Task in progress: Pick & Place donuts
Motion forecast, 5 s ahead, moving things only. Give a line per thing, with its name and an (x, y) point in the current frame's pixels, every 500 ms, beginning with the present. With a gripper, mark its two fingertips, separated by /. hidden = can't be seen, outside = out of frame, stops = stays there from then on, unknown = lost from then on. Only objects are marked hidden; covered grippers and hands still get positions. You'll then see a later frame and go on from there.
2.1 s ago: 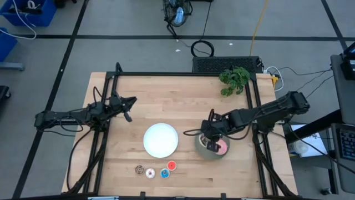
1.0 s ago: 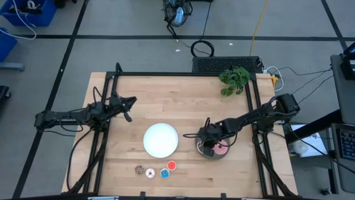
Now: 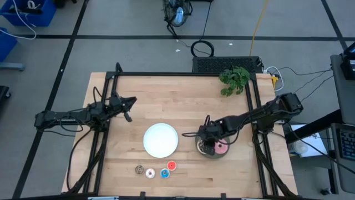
robot's left gripper: (137, 97)/(137, 98) (136, 97)/(137, 98) (137, 97)/(137, 98) (136, 97)/(137, 98) (137, 97)/(137, 98) (137, 99)/(138, 100) (140, 104)/(141, 105) (149, 112)/(149, 113) (148, 137)/(148, 138) (143, 154)/(143, 154) (139, 159)/(140, 167)
robot's right gripper: (203, 145)/(204, 140) (202, 143)/(204, 137) (201, 144)/(203, 137) (209, 131)/(209, 130) (218, 127)/(218, 127) (219, 128)/(219, 128) (220, 131)/(220, 131) (220, 125)/(220, 125) (225, 124)/(225, 124) (224, 125)/(224, 125) (223, 130)/(223, 130)

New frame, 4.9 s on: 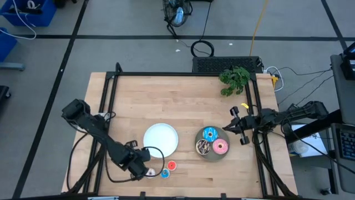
robot's left gripper: (139, 158)/(140, 164) (140, 159)/(142, 169) (138, 161)/(139, 170) (138, 162)/(139, 169) (139, 167)/(139, 168) (135, 158)/(135, 158) (133, 150)/(133, 151) (145, 131)/(146, 133) (159, 120)/(160, 121) (158, 126)/(159, 127) (160, 130)/(160, 130)

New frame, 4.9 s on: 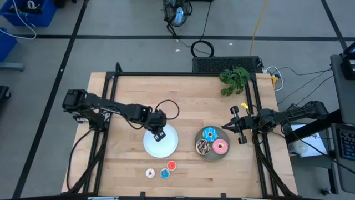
robot's left gripper: (160, 128)/(160, 129) (160, 131)/(161, 132) (162, 128)/(164, 134) (161, 129)/(163, 136) (162, 135)/(162, 136) (161, 132)/(163, 139) (161, 132)/(162, 139) (160, 133)/(162, 140) (159, 129)/(162, 136) (162, 131)/(165, 138) (164, 133)/(168, 139)
robot's right gripper: (222, 127)/(222, 127) (221, 128)/(221, 128) (221, 128)/(221, 128) (220, 128)/(220, 128) (220, 128)/(220, 128) (219, 129)/(219, 129) (210, 130)/(210, 130) (185, 139)/(185, 139) (174, 141)/(174, 141) (170, 139)/(170, 139) (171, 139)/(171, 139)

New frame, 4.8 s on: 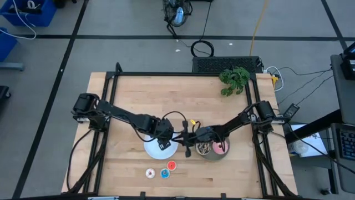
robot's left gripper: (163, 131)/(166, 138) (167, 134)/(171, 141) (167, 134)/(170, 141) (164, 130)/(167, 138) (159, 127)/(162, 136) (152, 132)/(152, 141) (144, 140)/(144, 150) (149, 153)/(148, 162) (149, 161)/(150, 170) (152, 166)/(152, 176) (149, 165)/(149, 174)
robot's right gripper: (171, 139)/(171, 139) (171, 138)/(171, 138) (170, 140)/(170, 140) (173, 143)/(173, 143) (204, 138)/(204, 138) (218, 134)/(218, 133) (227, 132)/(227, 132) (225, 127)/(225, 127) stops

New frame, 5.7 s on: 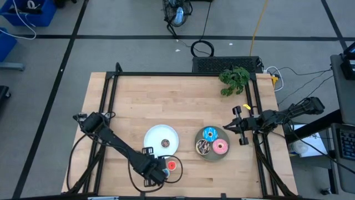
robot's left gripper: (151, 163)/(151, 171) (151, 165)/(151, 174) (151, 167)/(151, 175) (150, 174)/(150, 175) (148, 163)/(148, 163) (142, 145)/(142, 146) (156, 134)/(156, 134) (155, 143)/(155, 144) (153, 145)/(153, 146) (153, 141)/(153, 149) (159, 141)/(159, 149)

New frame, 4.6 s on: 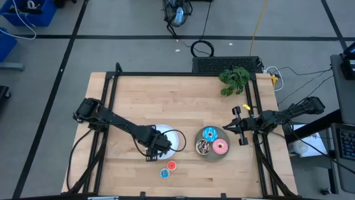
robot's left gripper: (154, 140)/(154, 149) (160, 141)/(160, 149) (165, 149)/(165, 150) (177, 159)/(177, 160) (170, 172)/(169, 179) (167, 175)/(166, 183) (167, 174)/(166, 183) (166, 172)/(164, 181) (164, 174)/(164, 178) (158, 174)/(158, 174) (153, 160)/(153, 161)

